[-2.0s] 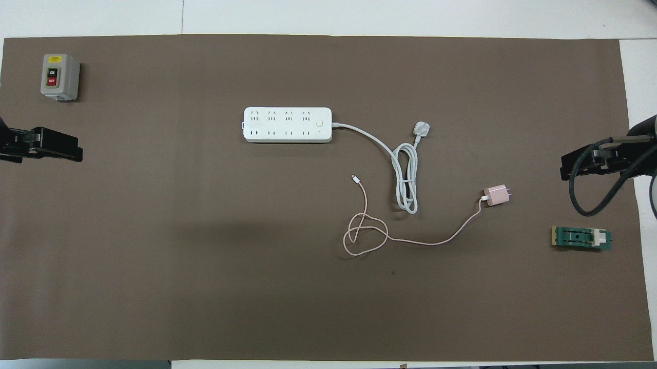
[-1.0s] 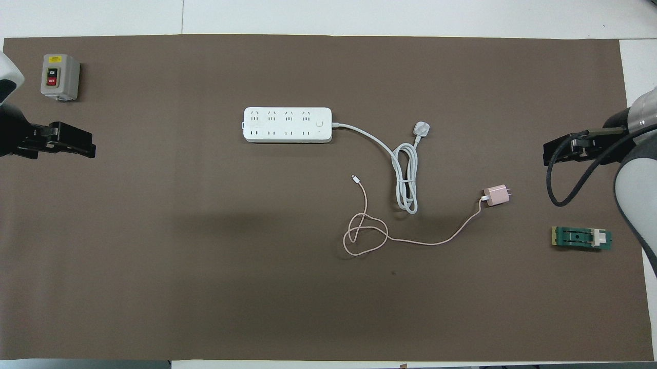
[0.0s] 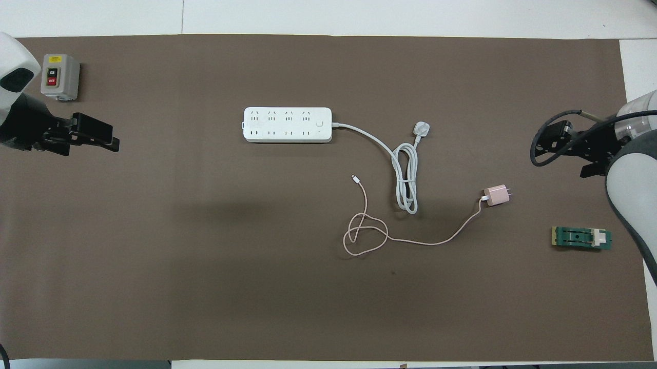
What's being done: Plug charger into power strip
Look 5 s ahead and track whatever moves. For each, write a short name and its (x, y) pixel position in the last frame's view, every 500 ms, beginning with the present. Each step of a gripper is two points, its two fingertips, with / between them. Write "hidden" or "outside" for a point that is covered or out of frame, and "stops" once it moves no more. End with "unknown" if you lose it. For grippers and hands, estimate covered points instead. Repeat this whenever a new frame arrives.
pink charger with cable: (497, 195) (497, 195) (497, 195) (497, 195) (497, 195) (497, 195) (497, 195) (485, 188) (463, 172) (424, 171) (373, 160)
robot's left gripper: (112, 145)/(64, 149) (162, 133)/(133, 146) (217, 108)/(207, 124) (266, 103)/(266, 116) (278, 128)/(281, 135) (280, 130)/(286, 142) (305, 131)/(308, 144) (310, 149)/(311, 159) (309, 156)/(309, 165) stops
robot's right gripper: (583, 169)/(537, 153) (546, 196)/(519, 158) (519, 199)/(510, 159) (519, 211)/(507, 176) (513, 215)/(501, 181) (508, 214)/(497, 180) (505, 215)/(495, 182) (491, 202)/(486, 185) (464, 182)/(461, 163) (429, 181)/(425, 161) (375, 171)/(374, 151)

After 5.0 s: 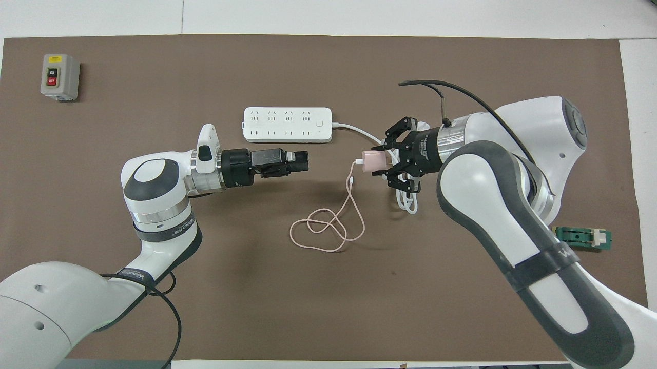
pink charger with cable: (375, 161) (355, 155) (341, 153) (328, 152) (316, 153) (315, 150) (315, 150) stops
robot's left gripper: (306, 154)/(306, 163) (306, 153)/(307, 162) (311, 152)/(311, 161) (316, 148)/(315, 157) (314, 144)/(314, 154) (310, 141)/(309, 151) (302, 138)/(303, 148) (309, 141)/(309, 146) stops
robot's right gripper: (380, 172)/(378, 152) (349, 164)/(349, 143) (332, 160)/(332, 140) (320, 160)/(320, 140) (315, 163)/(316, 143) (316, 160)/(317, 139) (316, 160)/(317, 139) (316, 160)/(317, 139) (316, 159)/(317, 139) (321, 167)/(323, 127) (339, 162)/(338, 121)

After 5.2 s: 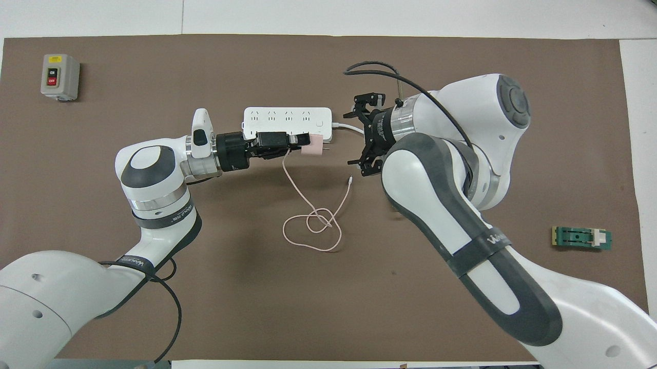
pink charger with cable: (312, 145) (298, 143) (250, 155) (156, 178) (109, 184) (80, 182) (70, 183) (52, 187) (20, 201) (33, 187) (112, 136)
robot's left gripper: (307, 137)/(307, 140) (296, 134)/(294, 138) (252, 145)/(245, 149) (161, 168)/(149, 171) (106, 174)/(89, 178) (84, 170)/(67, 175) (62, 168)/(44, 174) (50, 175)/(31, 184) (21, 188)/(1, 199) (33, 170)/(16, 185) (103, 127)/(95, 143)
robot's right gripper: (353, 159)/(349, 117) (440, 166)/(416, 128) (516, 172)/(471, 148) (553, 172)/(502, 158) (581, 172)/(524, 162) (581, 172)/(524, 162) (581, 172)/(524, 162) (590, 171)/(533, 162) (603, 171)/(545, 164) stops

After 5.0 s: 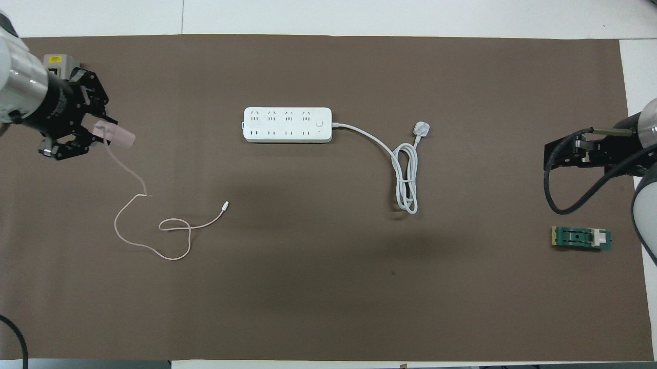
pink charger with cable: (115, 134) (165, 124) (197, 121) (233, 122) (245, 127) (248, 127) hidden hidden hidden hidden hidden
robot's left gripper: (107, 124)/(100, 141) (169, 113)/(167, 129) (209, 110)/(209, 124) (229, 117)/(229, 131) (236, 119)/(237, 132) (242, 115)/(242, 128) (242, 114)/(243, 127) (243, 114)/(243, 127) (247, 117)/(247, 130) stops

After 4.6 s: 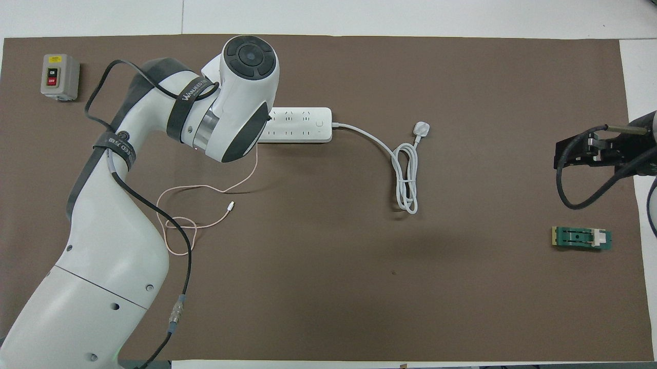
robot's left gripper: (247, 119)/(246, 131) (248, 122)/(247, 134) (248, 122)/(247, 134) (248, 122)/(247, 135) (248, 123)/(247, 135) (247, 122)/(246, 135) (247, 123)/(246, 135) (248, 123)/(247, 136) (244, 121)/(238, 146) (180, 95)/(166, 136) (91, 87)/(57, 128)

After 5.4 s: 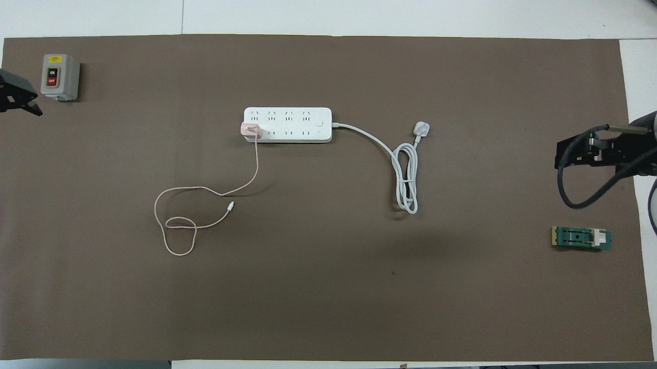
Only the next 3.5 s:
robot's left gripper: (33, 110)/outside outside (7, 163)/outside (41, 165)/outside (77, 168)/(18, 170) (84, 169)/(25, 170) (88, 170)/(29, 170) (94, 174)/(35, 174)

